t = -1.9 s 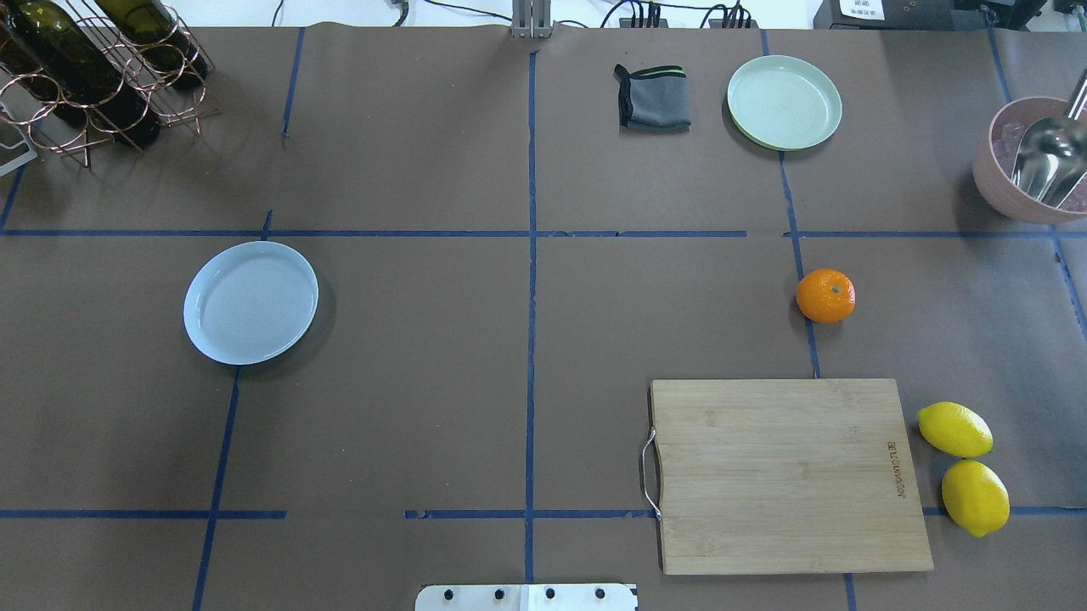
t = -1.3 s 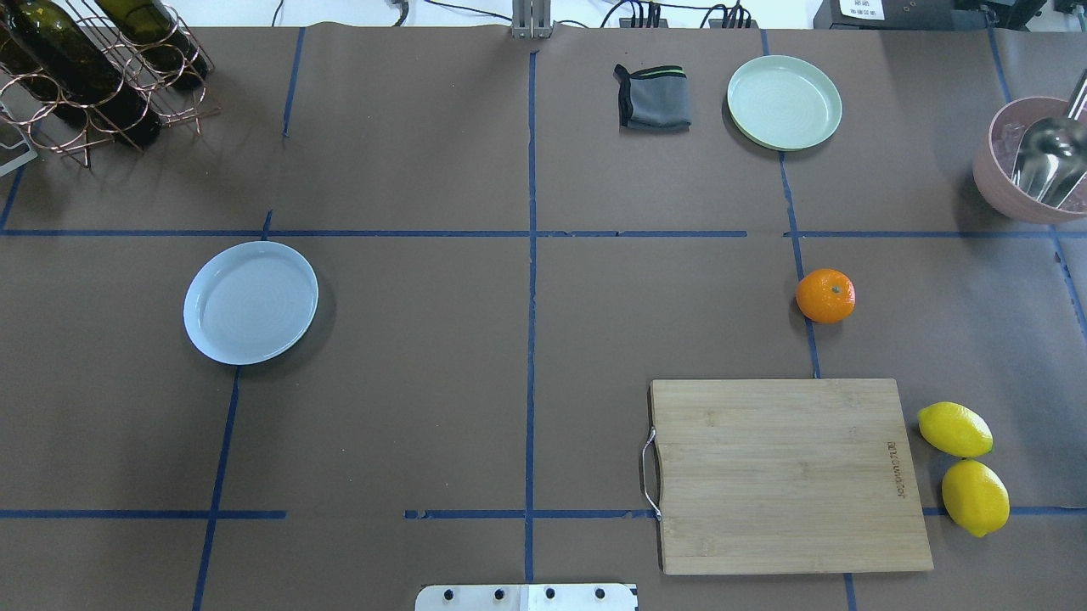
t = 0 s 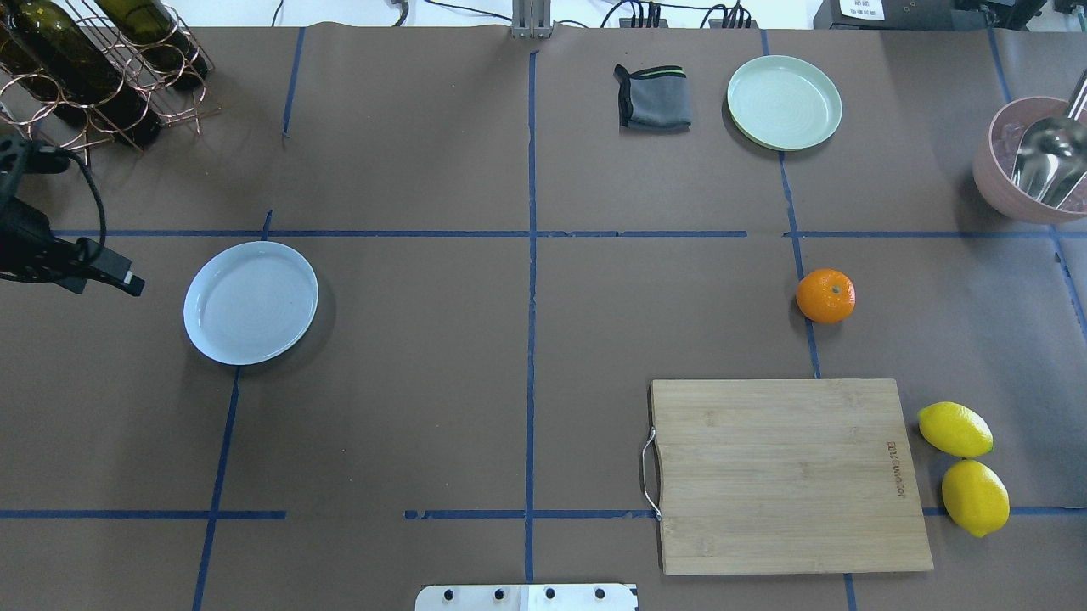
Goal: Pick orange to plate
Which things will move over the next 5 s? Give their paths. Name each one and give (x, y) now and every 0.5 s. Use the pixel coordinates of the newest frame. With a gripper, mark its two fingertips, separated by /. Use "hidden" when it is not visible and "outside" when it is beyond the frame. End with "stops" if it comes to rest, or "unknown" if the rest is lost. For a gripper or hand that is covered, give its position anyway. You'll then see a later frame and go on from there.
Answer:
light blue plate: (251, 302) (251, 302) (252, 302) (266, 299) (368, 291) (476, 283) (538, 282) (540, 292) stops
robot's left gripper: (82, 286)/(136, 289) (141, 304)/(197, 304) (164, 304)/(203, 304) (198, 300)/(203, 300) (320, 263)/(321, 262) (447, 286)/(449, 286) (472, 302)/(475, 301) (456, 305)/(483, 296) (438, 305)/(472, 293) (433, 306)/(467, 294) (428, 308)/(462, 296)
robot's right gripper: outside outside outside outside outside outside outside (1050, 268)/outside (916, 271)/(976, 262) (820, 285)/(881, 284) (805, 287)/(865, 285)

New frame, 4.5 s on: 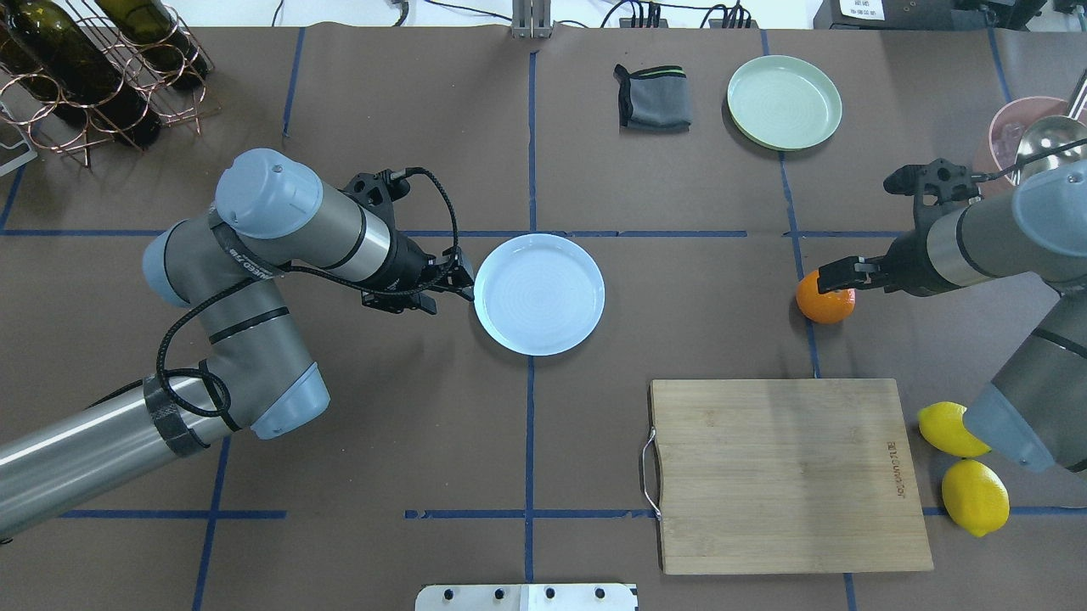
orange: (825, 295) (825, 295) (825, 295) (824, 293) (822, 288) (791, 272) (622, 265) (555, 280) (538, 287) (531, 293) (543, 290)
robot's left gripper: (433, 306)/(468, 294) (429, 307)/(463, 295) (425, 309)/(461, 297) (425, 309)/(461, 296) (424, 309)/(461, 296) (425, 309)/(462, 296) (418, 309)/(459, 295) (392, 312)/(437, 296) (386, 313)/(432, 297) (386, 314)/(433, 297) (376, 316)/(422, 299)
robot's right gripper: (823, 285)/(884, 283) (806, 287)/(867, 285) (801, 289)/(860, 287) (796, 293)/(855, 290) (794, 295)/(848, 292) (773, 273)/(823, 270) (591, 260)/(645, 267) (523, 274)/(575, 281) (518, 294)/(569, 299) (501, 283)/(561, 290) (532, 257)/(595, 267)

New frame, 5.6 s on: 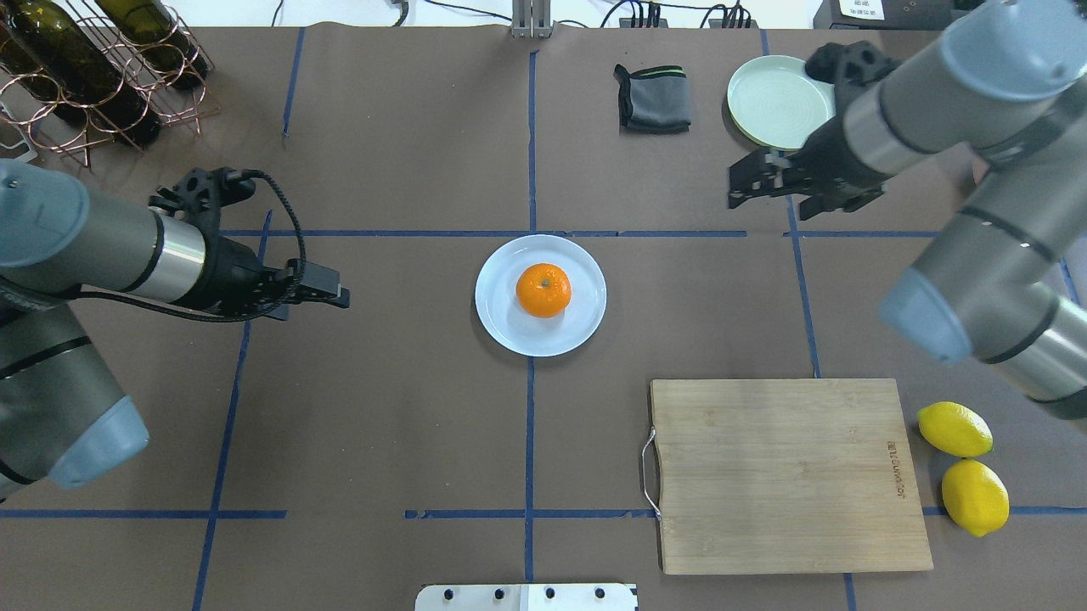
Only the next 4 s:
robot's left gripper: (289, 310)/(345, 300) (121, 261)/(176, 271) outside outside outside outside outside stops
robot's right gripper: (729, 203)/(794, 213) (993, 181)/(1056, 170) outside outside outside outside outside outside outside

